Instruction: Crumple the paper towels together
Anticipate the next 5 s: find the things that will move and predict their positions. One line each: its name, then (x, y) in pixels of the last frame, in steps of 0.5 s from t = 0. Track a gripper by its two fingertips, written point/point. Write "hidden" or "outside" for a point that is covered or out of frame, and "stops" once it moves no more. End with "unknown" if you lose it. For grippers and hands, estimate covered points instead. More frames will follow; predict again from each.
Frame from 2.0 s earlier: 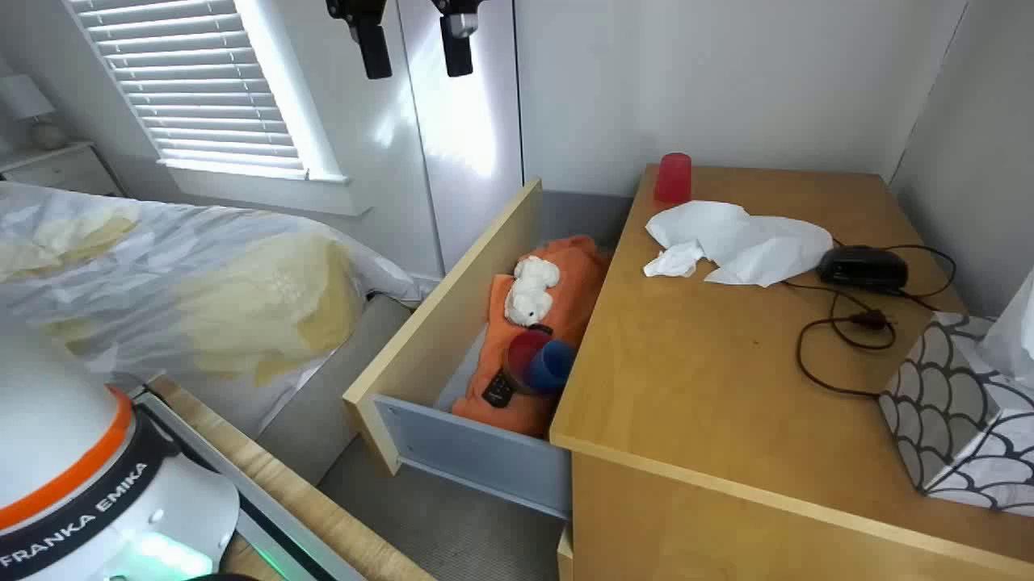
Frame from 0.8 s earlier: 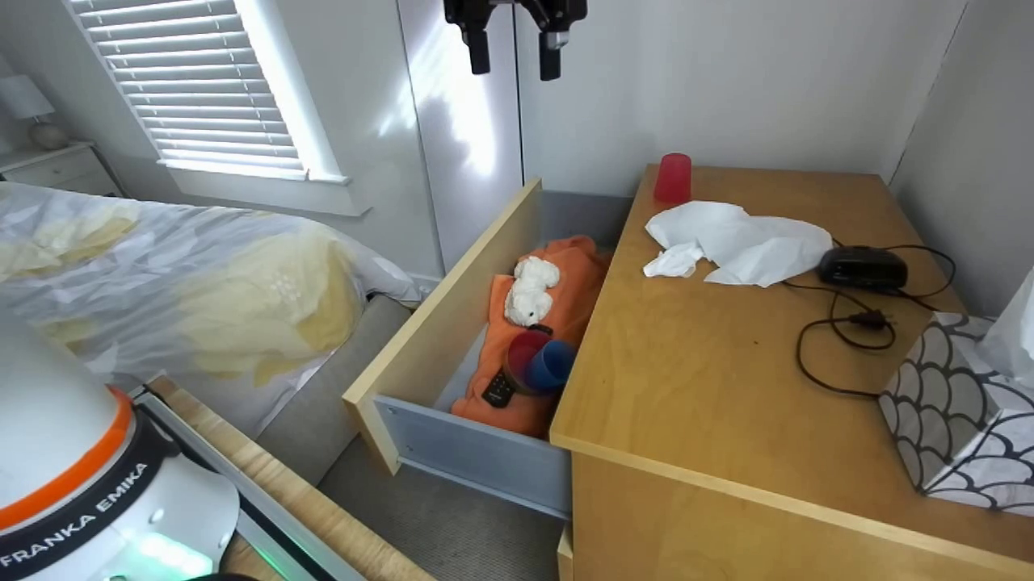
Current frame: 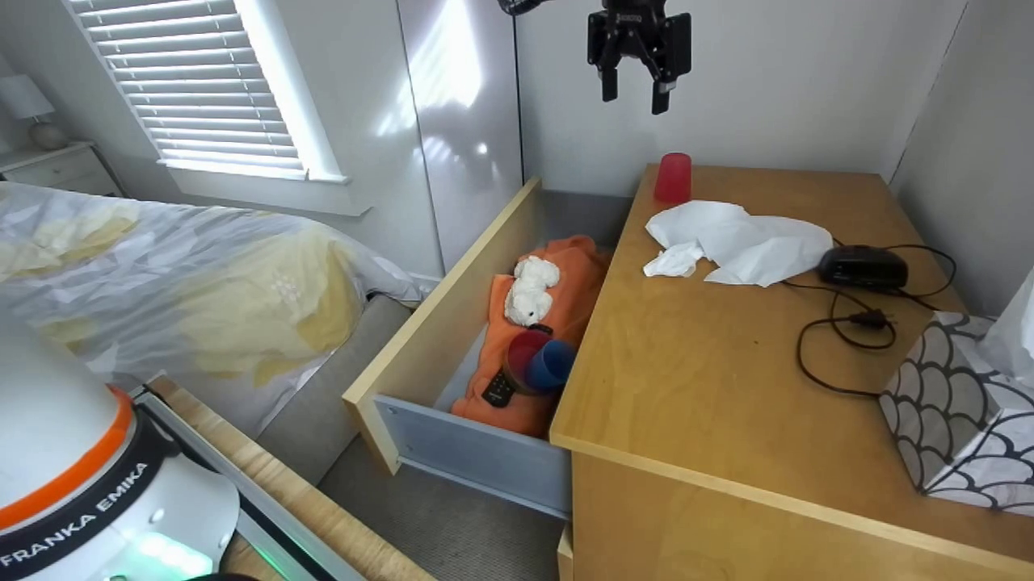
large white paper towel: (742, 242) (742, 242) (742, 242) (742, 242) (742, 243) (745, 246) (749, 247) (753, 236) (730, 234) (708, 234) (713, 251)
gripper: (660, 113)/(613, 103) (676, 121)/(629, 111) (683, 152)/(639, 140) (701, 193)/(660, 177) (718, 227)/(681, 208) (728, 243)/(695, 224) (717, 246)/(704, 237) (725, 218)/(724, 217) (719, 197)/(719, 196) (674, 214)/(674, 214) (675, 246)/(672, 242)

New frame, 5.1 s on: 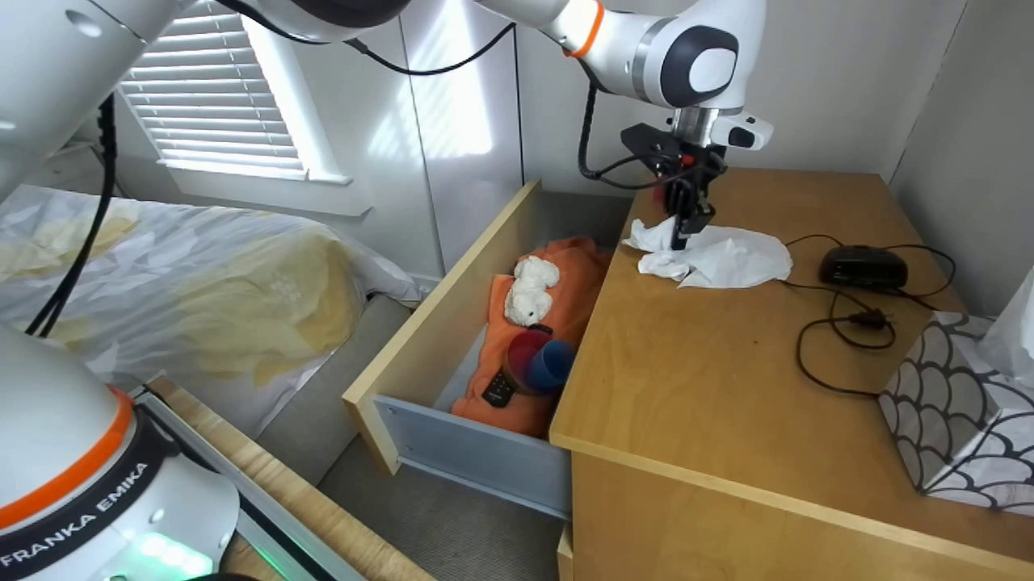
large white paper towel: (714, 253) (723, 259) (731, 266) (738, 273) (733, 267) (710, 248) (681, 230) (637, 252) (593, 273) (641, 266) (690, 259)
small white paper towel: (667, 263) (659, 260) (651, 258) (648, 265) (648, 265) (640, 236) (626, 203) (585, 209) (545, 216) (597, 222) (649, 227)
gripper: (679, 250)/(674, 245) (708, 258)/(689, 239) (731, 251)/(699, 231) (731, 283)/(693, 262) (722, 282)/(689, 264) (694, 251)/(686, 245) (665, 213)/(663, 211) (623, 220)/(620, 217) (578, 255)/(576, 252) (624, 257)/(623, 254) (678, 264)/(678, 261)

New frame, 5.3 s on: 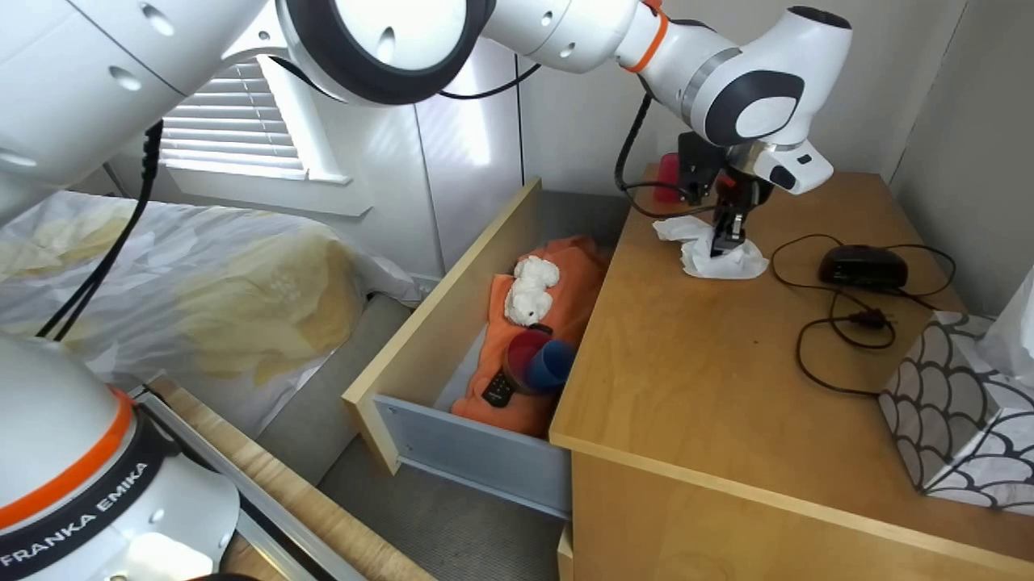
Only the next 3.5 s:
gripper: (712, 259)/(712, 257) (726, 257)/(725, 255) (721, 256)/(720, 253) (714, 255)/(711, 251) (724, 264)/(710, 246) (748, 250)/(727, 223) (753, 229)/(727, 200) (804, 165)/(758, 140)

